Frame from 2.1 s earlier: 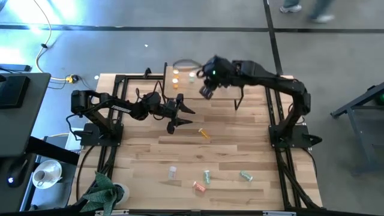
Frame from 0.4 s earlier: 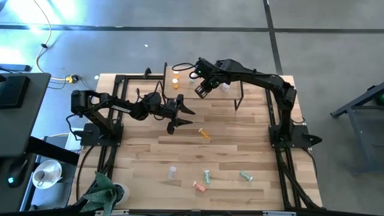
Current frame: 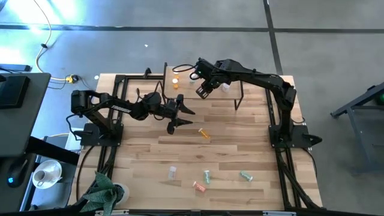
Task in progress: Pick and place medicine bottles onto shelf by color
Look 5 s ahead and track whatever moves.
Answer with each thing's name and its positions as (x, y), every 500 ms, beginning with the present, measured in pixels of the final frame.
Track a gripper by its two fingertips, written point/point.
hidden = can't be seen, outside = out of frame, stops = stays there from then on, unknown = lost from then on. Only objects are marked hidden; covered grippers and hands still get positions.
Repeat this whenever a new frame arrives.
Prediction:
robot's left gripper: (195, 114)/(193, 122) (195, 114)/(193, 122) (195, 114)/(193, 122) (189, 111)/(188, 119) (183, 110)/(183, 119) stops
robot's right gripper: (206, 88)/(210, 84) (206, 87)/(210, 83) (207, 84)/(212, 80) (210, 105)/(213, 99) (217, 132)/(219, 126) (233, 154)/(236, 148) (240, 170)/(244, 165) (242, 177)/(247, 170) (243, 178)/(248, 172) (245, 179)/(248, 175) (242, 177)/(243, 175)

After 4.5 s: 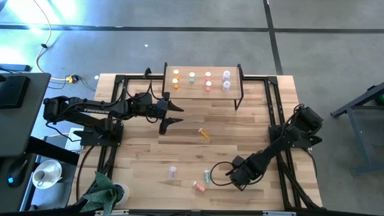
robot's left gripper: (184, 111)/(183, 120) (184, 111)/(183, 120) (183, 116)/(182, 123) (183, 118)/(181, 125) (183, 120)/(182, 127) (187, 120)/(185, 127) (196, 122)/(194, 127) (196, 116)/(195, 121) stops
robot's right gripper: (245, 179)/(248, 175) (242, 177)/(243, 175) (218, 172)/(219, 169) (201, 146)/(200, 143) (201, 121)/(200, 120) (201, 116)/(200, 115) (202, 116)/(201, 115) (200, 117)/(198, 116) (196, 113)/(194, 113) stops

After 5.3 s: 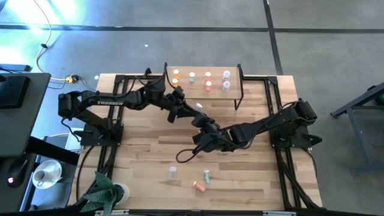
green medicine bottle: (196, 109) (194, 100) (192, 95) (184, 104) (178, 113) (177, 118) (176, 124) (175, 123) (175, 120) stops
robot's left gripper: (196, 111)/(196, 113) (194, 101)/(194, 103) (193, 97)/(192, 100) (182, 103)/(181, 106) (179, 113)/(178, 117) (177, 121)/(176, 125) (177, 124)/(176, 128) (177, 123)/(176, 127) (177, 120)/(176, 124) stops
robot's right gripper: (196, 114)/(193, 112) (195, 116)/(193, 112) (194, 115)/(195, 109) (193, 108)/(195, 102) (184, 102)/(188, 95) (178, 113)/(180, 104) (176, 123)/(176, 115) (174, 125)/(174, 117) (174, 124)/(174, 116) (174, 120)/(174, 115) (174, 120)/(174, 115)

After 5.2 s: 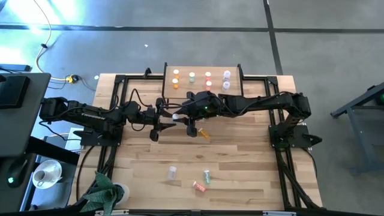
green medicine bottle: (175, 119) (176, 118) hidden hidden hidden hidden hidden hidden hidden hidden (191, 85)
robot's left gripper: (177, 118)/(177, 124) (178, 114)/(177, 125) (178, 114)/(177, 125) (173, 113)/(172, 124) (170, 113)/(169, 124) stops
robot's right gripper: (174, 120)/(174, 115) (174, 119)/(175, 114) (183, 95)/(185, 90) (192, 74)/(195, 71) (188, 84)/(190, 81) (189, 85)/(192, 82) (189, 85)/(192, 82) (189, 87)/(193, 82) (190, 85)/(195, 80) (197, 101)/(200, 95) (205, 128)/(206, 122)

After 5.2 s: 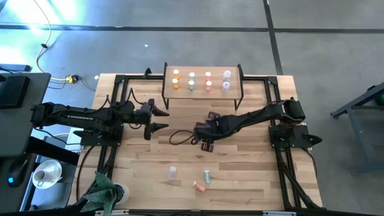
robot's left gripper: (169, 116)/(169, 125) (170, 123)/(169, 133) (170, 133)/(172, 143) (167, 152)/(170, 161) (166, 162)/(169, 171) (171, 162)/(174, 172) (171, 166)/(173, 175) (171, 164)/(174, 174) (169, 167)/(172, 176) (168, 164)/(170, 172) (169, 165)/(169, 171)
robot's right gripper: (204, 135)/(205, 128) (195, 122)/(198, 116) (206, 110)/(210, 105) (212, 109)/(216, 104) stops

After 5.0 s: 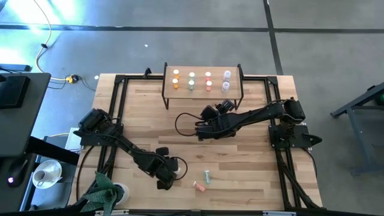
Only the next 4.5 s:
clear medicine bottle: (175, 172) (183, 174) (198, 173) (201, 161) (191, 148) (188, 147) (186, 145) stops
robot's left gripper: (169, 165)/(169, 171) (178, 168)/(177, 174) (198, 172)/(195, 178) (206, 154)/(202, 161) (193, 147)/(188, 152) (187, 147)/(182, 152) (188, 143)/(184, 149) stops
robot's right gripper: (211, 110)/(215, 105) (212, 112)/(216, 107) (219, 120)/(223, 113) (217, 127)/(221, 119) (211, 127)/(214, 119) (203, 144)/(204, 135) (190, 152)/(190, 143) (187, 147)/(187, 139) stops

